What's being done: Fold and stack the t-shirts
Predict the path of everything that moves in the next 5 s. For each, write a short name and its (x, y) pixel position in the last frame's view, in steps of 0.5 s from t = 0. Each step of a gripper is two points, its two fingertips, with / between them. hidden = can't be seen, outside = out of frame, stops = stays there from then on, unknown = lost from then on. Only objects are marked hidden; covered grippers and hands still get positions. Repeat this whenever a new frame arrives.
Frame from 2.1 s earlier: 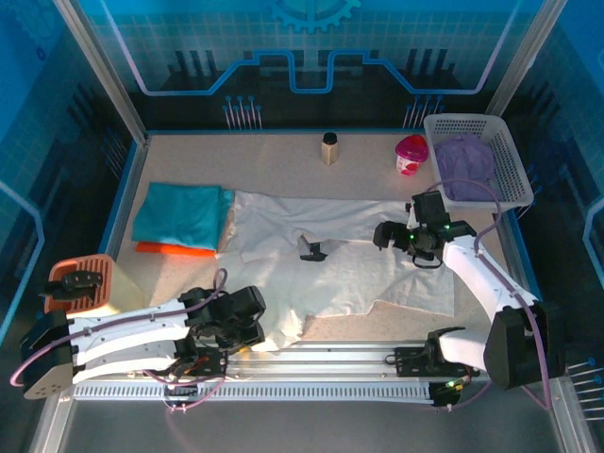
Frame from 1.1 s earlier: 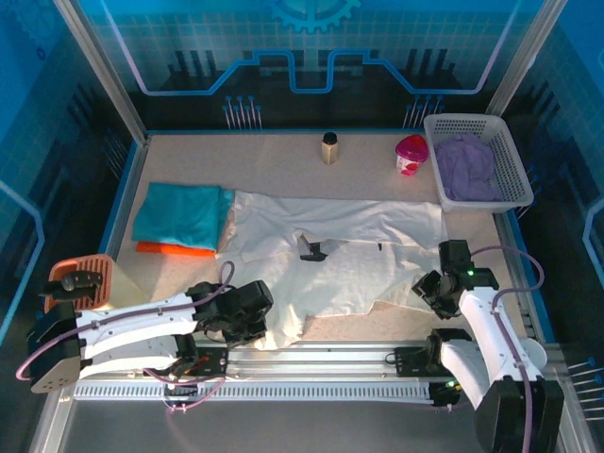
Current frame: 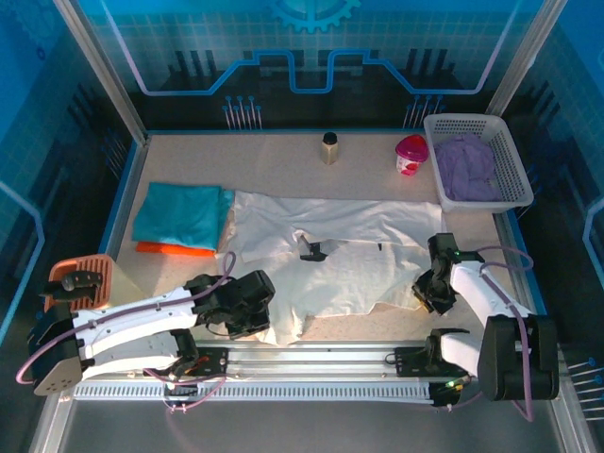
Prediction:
white t-shirt: (327, 260) (328, 256) (331, 248) (332, 239) (333, 234) stops
robot's left gripper: (262, 327)/(263, 327) (267, 287)/(267, 287) (261, 249)/(262, 248) (255, 234)/(256, 234) (257, 219)/(257, 218) (254, 212)/(255, 212) (258, 210)/(258, 210) (260, 207)/(260, 206) (253, 200)/(268, 194) (275, 242)/(290, 233) (281, 247)/(294, 236)
robot's right gripper: (423, 303)/(425, 305) (427, 300)/(427, 300) (432, 291)/(432, 291) (432, 276)/(432, 276) (432, 260)/(432, 260) (428, 249)/(428, 249) (416, 228)/(439, 249) (411, 234)/(438, 254) (409, 240)/(437, 260) (410, 243)/(437, 262) (409, 245)/(437, 264)

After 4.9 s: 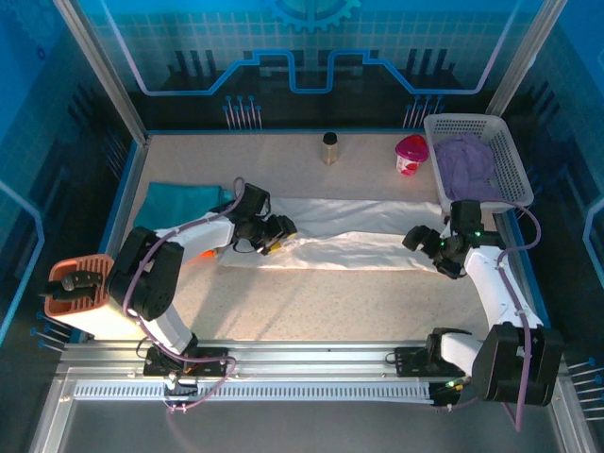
robot's left gripper: (280, 246)/(294, 235) (282, 248)/(295, 237) (285, 245)/(298, 235) (295, 213)/(309, 205) (268, 209)/(283, 203) (276, 238)/(289, 227) (285, 233)/(293, 221) (287, 233)/(294, 223) (292, 221)/(292, 221) (298, 210)/(298, 210) (306, 209)/(307, 209)

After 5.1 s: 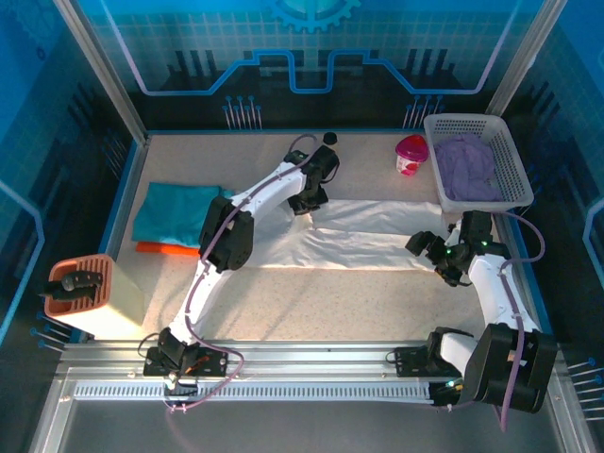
white t-shirt: (333, 233) (333, 233) (333, 233) (333, 233) (333, 233) (333, 233) (334, 233) (334, 233) (334, 232) (329, 237) (311, 255)
robot's left gripper: (305, 211)/(308, 210) (283, 212)/(306, 209) (250, 229)/(281, 224) (242, 234)/(273, 228) (234, 249)/(263, 241) (239, 252)/(265, 244) (233, 247)/(260, 242) (252, 223)/(277, 215) (260, 226)/(285, 220) (268, 207)/(292, 204) (277, 199)/(299, 196)
robot's right gripper: (410, 249)/(434, 270) (413, 251)/(438, 272) (415, 248)/(437, 270) (426, 221)/(445, 243) (418, 227)/(439, 245) (407, 253)/(428, 271) (424, 256)/(446, 275) (411, 229)/(432, 240) (391, 230)/(410, 232) (367, 254)/(385, 253) (321, 285)/(339, 288)

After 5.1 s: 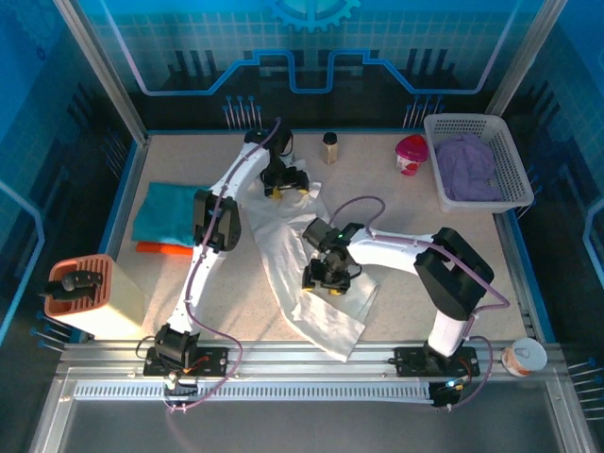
white t-shirt: (308, 259) (309, 260) (310, 261) (311, 255) (313, 244) (314, 239) (314, 239) (314, 238) (309, 235) (303, 231) (302, 231)
robot's left gripper: (281, 197)/(303, 194) (275, 182)/(299, 176) (232, 238)/(259, 230) (225, 264)/(251, 254) (248, 269)/(273, 259) (279, 294)/(296, 289) (283, 302)/(299, 297) (294, 236)/(309, 232) (279, 224)/(294, 220) (267, 225)/(284, 222) (266, 285)/(285, 281)
robot's right gripper: (310, 288)/(330, 292) (297, 218)/(324, 215) (282, 218)/(304, 210) (289, 207)/(311, 203) (286, 176)/(308, 182) (291, 182)/(319, 183) (354, 244)/(383, 246) (368, 272)/(397, 276) (371, 289)/(398, 296) (364, 290)/(385, 297) (357, 297)/(371, 300)

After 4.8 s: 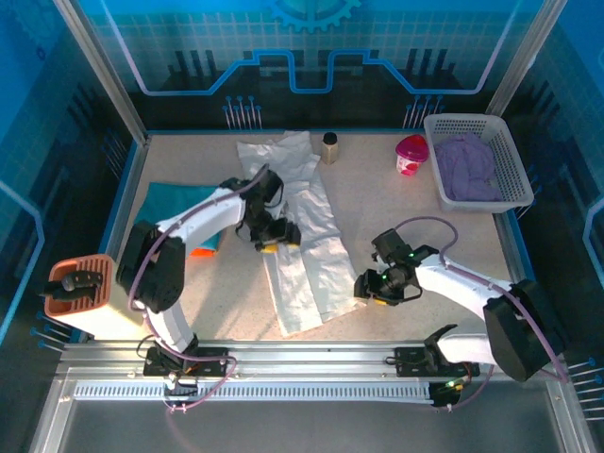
white t-shirt: (302, 231) (301, 231) (301, 232) (302, 233) (300, 230) (297, 217) (297, 208) (296, 204) stops
robot's left gripper: (277, 250)/(295, 247) (267, 318)/(285, 313) (277, 331)/(290, 327) (287, 333)/(289, 332) (284, 328)/(285, 328) (283, 272)/(283, 271) (272, 239)/(272, 238) (268, 226)/(268, 225) (268, 218)/(268, 218) (245, 208)/(259, 198) (261, 258)/(275, 251)
robot's right gripper: (359, 296)/(375, 300) (359, 301)/(362, 301) (364, 305)/(364, 305) (364, 307)/(364, 307) (367, 306)/(367, 306) (354, 265)/(354, 265) (339, 223)/(339, 223) (332, 209)/(332, 209) (327, 205)/(327, 205) (315, 193)/(341, 204) (336, 239)/(356, 244)

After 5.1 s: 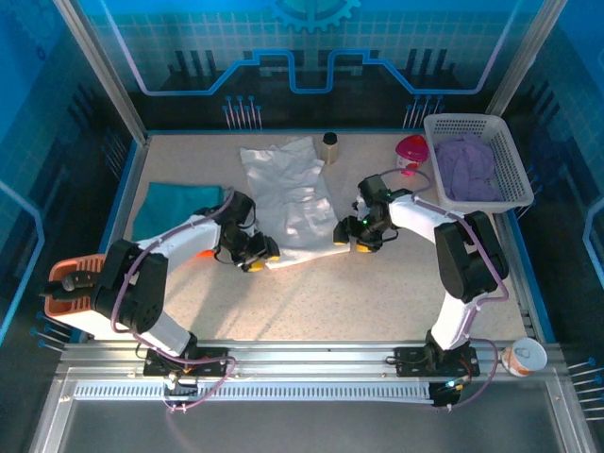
white t-shirt: (294, 202) (294, 202) (299, 210) (301, 219) (303, 229) (304, 237) (306, 240) (315, 252) (324, 257) (323, 243) (325, 238)
robot's left gripper: (263, 266)/(276, 259) (272, 273)/(283, 266) (271, 273)/(281, 267) (265, 295)/(278, 289) (263, 317)/(276, 310) (271, 313)/(279, 308) (281, 306)/(282, 306) (282, 329)/(282, 329) (292, 318)/(293, 318) (299, 274)/(300, 274) (298, 252)/(299, 251)
robot's right gripper: (337, 243)/(356, 248) (336, 244)/(348, 248) (343, 250)/(344, 251) (353, 286)/(353, 286) (351, 293)/(351, 293) (351, 294)/(351, 294) (352, 294)/(352, 294) (365, 315)/(365, 315) (382, 307)/(382, 307) (375, 255)/(375, 255) (370, 229)/(370, 229)

